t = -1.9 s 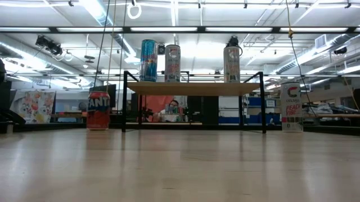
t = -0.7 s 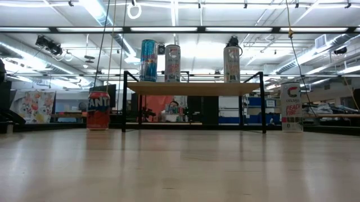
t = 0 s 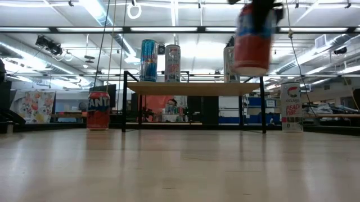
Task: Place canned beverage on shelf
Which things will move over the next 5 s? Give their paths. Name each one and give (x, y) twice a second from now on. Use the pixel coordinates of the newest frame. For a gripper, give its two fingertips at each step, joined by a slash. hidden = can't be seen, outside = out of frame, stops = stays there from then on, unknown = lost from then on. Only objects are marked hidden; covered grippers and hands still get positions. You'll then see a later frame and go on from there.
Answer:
orange Fanta can: (253, 40) (226, 39) (205, 45) (209, 53) (212, 62) stops
robot's right gripper: (257, 31)/(262, 44) (219, 31)/(225, 39) (206, 41)/(211, 46) (211, 51)/(214, 54) (214, 60)/(217, 64) (214, 59)/(216, 64) (212, 59)/(215, 64) (214, 59)/(216, 64) (214, 59)/(216, 64) (216, 60)/(218, 64) (222, 49)/(226, 55)

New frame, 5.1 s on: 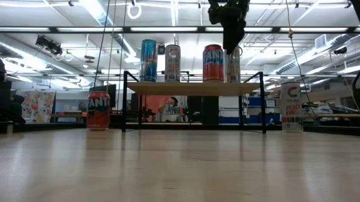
orange Fanta can: (213, 63) (213, 63) (213, 64) (212, 64) (208, 66) (204, 67) stops
robot's right gripper: (224, 49)/(228, 54) (224, 51)/(227, 55) (225, 55)/(225, 55) (219, 56)/(219, 56) (214, 60)/(214, 60) (212, 66)/(212, 66) (206, 56)/(206, 56) (205, 58)/(206, 58) (207, 53)/(208, 53) (219, 26)/(220, 27) (229, 10)/(230, 15)

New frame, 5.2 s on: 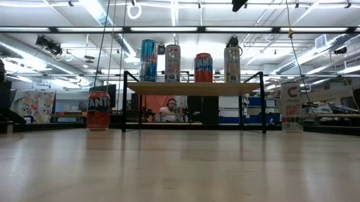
robot's right gripper: (234, 5)/(235, 12) outside/(238, 3) outside outside/(178, 16) outside/(179, 22) outside/(164, 17) outside outside (231, 16)/(238, 29) (250, 24)/(264, 30) (259, 44)/(278, 41)

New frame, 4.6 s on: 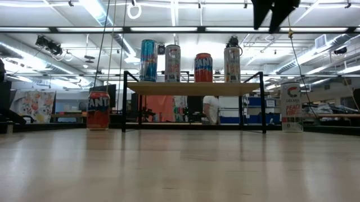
white Celsius Peach Vibe can: (291, 107) (291, 107) (291, 107) (291, 107) (291, 107) (291, 107) (292, 107) (291, 105) (283, 96) (261, 78) (238, 61)
robot's right gripper: (256, 30)/(271, 34) (261, 48)/(280, 45) (273, 69)/(298, 64) (279, 83)/(306, 79) (281, 93)/(308, 89) (276, 94)/(302, 91) (280, 95)/(300, 93) (281, 94)/(298, 91) (279, 84)/(295, 85) (270, 76)/(284, 81) (239, 39)/(249, 53)

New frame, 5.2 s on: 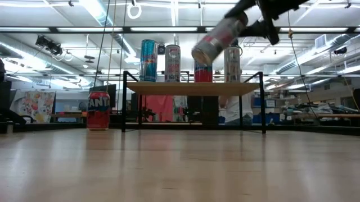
white Celsius Peach Vibe can: (219, 38) (199, 17) (181, 27) (182, 48) (184, 54) (184, 57) (181, 58) (182, 59) (182, 58) (188, 57) (188, 57)
robot's right gripper: (225, 19)/(233, 36) outside/(212, 13) (181, 9)/(192, 19) (179, 30)/(190, 36) (180, 38)/(192, 43) (179, 40)/(191, 45) (178, 42)/(191, 50) (179, 43)/(191, 50) (179, 41)/(191, 49) (184, 42)/(196, 47) (184, 42)/(196, 48)

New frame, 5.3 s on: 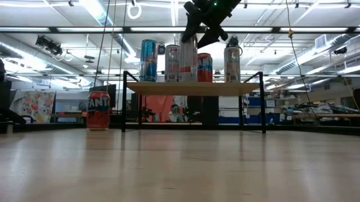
robot's left gripper: outside outside outside outside outside (148, 9)/(147, 3) (171, 5)/outside (183, 20)/(188, 16) (189, 23)/(194, 19) (192, 20)/(197, 15) (191, 20)/(196, 16)
robot's right gripper: (182, 42)/(195, 49) (188, 27)/(202, 36) outside/(203, 8) outside/(205, 5) outside/(211, 5) outside outside/(214, 1) outside stops

